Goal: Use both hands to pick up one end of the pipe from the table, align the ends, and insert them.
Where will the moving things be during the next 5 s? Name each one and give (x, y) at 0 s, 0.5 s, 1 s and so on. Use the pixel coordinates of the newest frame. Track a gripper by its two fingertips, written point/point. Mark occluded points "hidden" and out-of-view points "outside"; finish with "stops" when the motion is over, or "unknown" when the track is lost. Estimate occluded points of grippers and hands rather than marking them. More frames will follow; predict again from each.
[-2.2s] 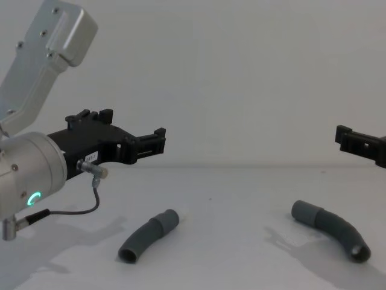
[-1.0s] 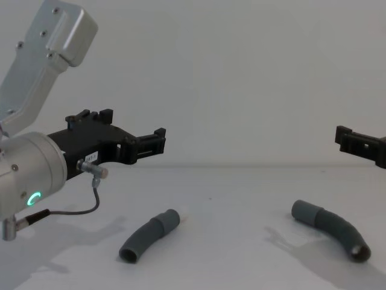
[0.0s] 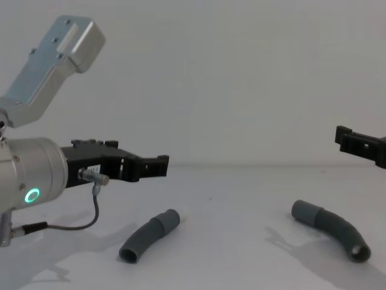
left gripper: (165, 169)/(165, 161) (161, 193)/(160, 188) (163, 203)/(161, 199) (167, 207)/(164, 204) (171, 214)/(167, 209) (175, 221)/(170, 214) (176, 226)/(170, 219) (174, 231)/(169, 222) (173, 231)/(168, 223) (172, 231)/(166, 223) (170, 231)/(163, 222)
right gripper: (343, 143)/(338, 134) (343, 143)/(338, 134) (343, 143)/(338, 134) (343, 143)/(338, 134) (343, 143)/(338, 134) (343, 143)/(338, 134) (343, 143)/(338, 134) (343, 143)/(338, 134) (343, 143)/(338, 134) (336, 137)/(331, 129) (334, 148)/(326, 143)

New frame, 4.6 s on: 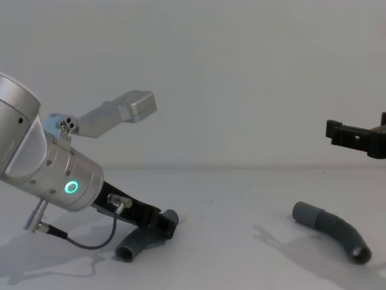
left gripper: (172, 231)/(166, 223) (169, 231)/(163, 222) (166, 230)/(158, 221) stops
right gripper: (334, 136)/(329, 128) (334, 150)/(326, 146) (339, 174)/(330, 170) (339, 191)/(329, 189) (336, 205)/(326, 203) (330, 216)/(321, 213) (324, 226)/(316, 224) (320, 233)/(312, 231) (318, 237)/(310, 236) (319, 240)/(310, 238) (320, 240)/(317, 235)

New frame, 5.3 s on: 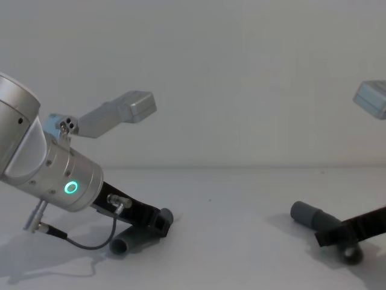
gray hose with white connector: (145, 231) (145, 231) (145, 209) (144, 187) (145, 167) (146, 157) (145, 158) (152, 162) (158, 165) (162, 168) (167, 171)
gray hose with socket cuff: (330, 230) (329, 233) (320, 209) (312, 184) (304, 164) (298, 164) (296, 169) (291, 167) (287, 169) (286, 171) (284, 173)
left gripper: (166, 230)/(157, 221) (166, 230)/(157, 221) (166, 210)/(156, 200) (166, 189)/(155, 178) (166, 171)/(154, 158) (168, 164)/(154, 147) (168, 166)/(154, 147) (173, 171)/(161, 149) (178, 175)/(167, 153) (183, 178)/(172, 156) (188, 181)/(177, 159)
right gripper: (321, 239)/(323, 231) (331, 237)/(339, 227) (322, 213)/(331, 203) (313, 189)/(324, 178) (304, 170)/(316, 158) (298, 171)/(308, 156) (297, 176)/(305, 159) (292, 174)/(299, 156) (287, 176)/(295, 158) (286, 178)/(294, 161) (285, 179)/(292, 162)

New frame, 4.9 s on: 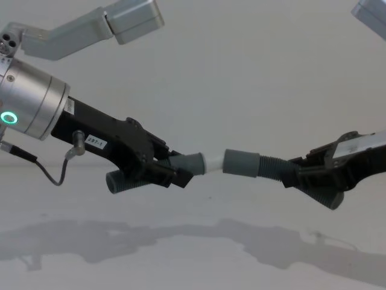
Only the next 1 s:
gray hose with white connector: (166, 170) (172, 176) (175, 178)
left gripper: (187, 180)/(176, 158) (194, 187)/(183, 164) (197, 189)/(186, 166)
right gripper: (285, 180)/(293, 163) (284, 176)/(291, 159) (281, 173)/(287, 156)

